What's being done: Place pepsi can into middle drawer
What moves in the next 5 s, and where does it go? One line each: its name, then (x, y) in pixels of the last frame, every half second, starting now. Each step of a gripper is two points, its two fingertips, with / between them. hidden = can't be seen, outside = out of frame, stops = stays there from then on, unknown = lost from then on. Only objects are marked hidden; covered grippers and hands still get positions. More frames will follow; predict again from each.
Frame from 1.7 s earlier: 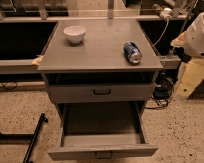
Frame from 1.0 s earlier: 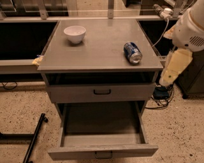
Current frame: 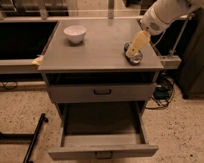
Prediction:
blue pepsi can: (133, 53) (133, 53) (133, 53) (133, 53) (133, 53) (133, 53) (133, 52) (133, 51) (134, 55) (136, 60) (138, 65)
robot gripper with yellow fingers: (128, 56)/(141, 22) (124, 50)/(141, 24) (124, 50)/(142, 27) (124, 53)/(143, 32) (122, 56)/(140, 36) (121, 58)/(138, 39) (124, 58)/(137, 43) (127, 58)/(136, 47) (130, 63)/(138, 49) (135, 69)/(139, 52) (140, 76)/(141, 55)

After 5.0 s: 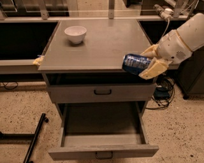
blue pepsi can: (138, 65) (135, 73) (130, 92) (122, 115) (115, 138) (116, 137) (115, 131) (113, 125) (112, 122) (113, 123) (114, 124)
robot gripper with yellow fingers: (140, 76)/(141, 55) (138, 84)/(139, 64) (132, 102)/(132, 82) (125, 125)/(123, 106) (118, 147)/(114, 130) (119, 146)/(115, 129) (118, 140)/(114, 124) (116, 134)/(113, 119) (114, 131)/(112, 116) (116, 131)/(114, 117) (116, 131)/(114, 117)

